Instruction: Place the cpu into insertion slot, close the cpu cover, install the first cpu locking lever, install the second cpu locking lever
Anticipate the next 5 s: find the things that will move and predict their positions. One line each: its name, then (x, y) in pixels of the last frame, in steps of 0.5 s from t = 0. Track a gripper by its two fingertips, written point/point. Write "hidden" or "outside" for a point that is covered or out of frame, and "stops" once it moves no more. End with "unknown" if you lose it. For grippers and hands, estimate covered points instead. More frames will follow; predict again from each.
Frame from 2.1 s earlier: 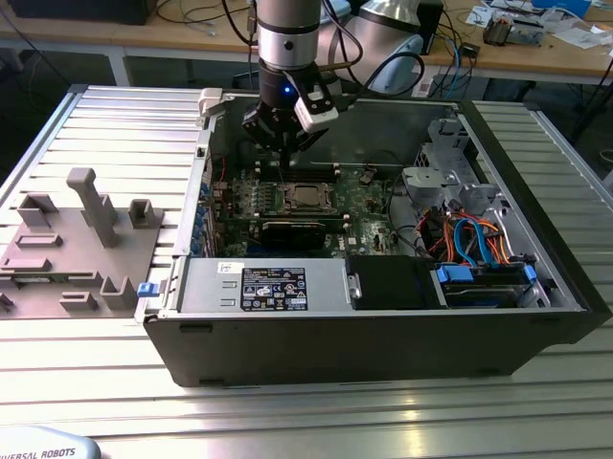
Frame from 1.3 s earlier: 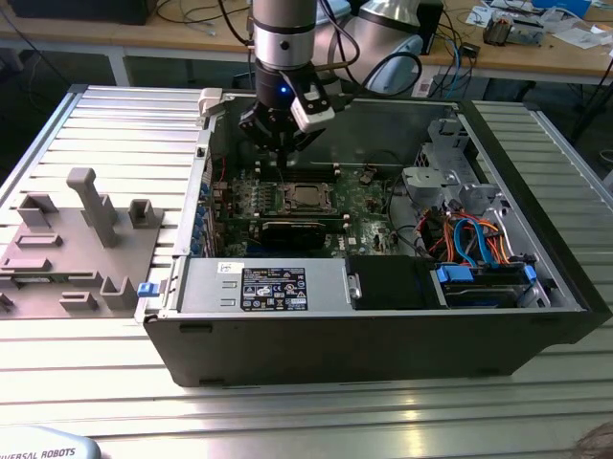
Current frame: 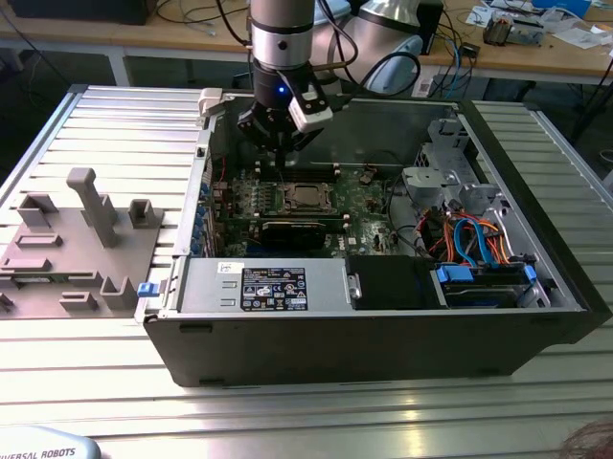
gripper: (281, 169)/(281, 169) (279, 169)/(278, 169) (279, 169)/(278, 169) (278, 169)/(277, 169) (274, 168)/(274, 168) (272, 165)/(272, 165) (270, 165)/(270, 165) (268, 163)/(267, 163) (267, 160)/(267, 160) stops

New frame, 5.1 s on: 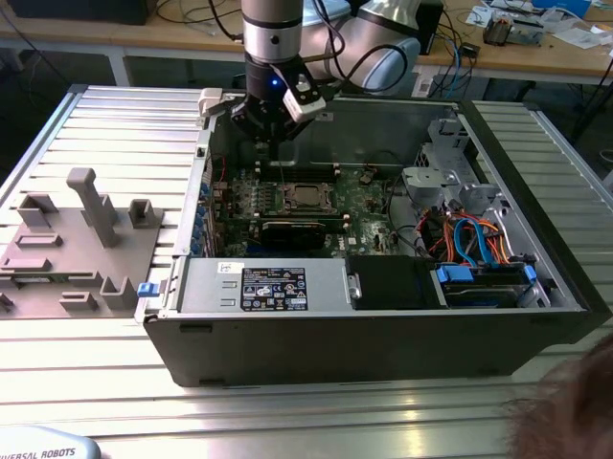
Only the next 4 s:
metal CPU locking lever: (282, 173) (282, 173) (283, 173) (283, 173) (284, 173) (284, 172) (285, 172) (292, 174) (302, 176)
gripper: (273, 159)/(272, 159) (275, 159)/(274, 159) (275, 159)/(275, 159) (276, 159)/(276, 159) (278, 159)/(278, 159) (280, 159)/(280, 159) (282, 160)/(281, 160) stops

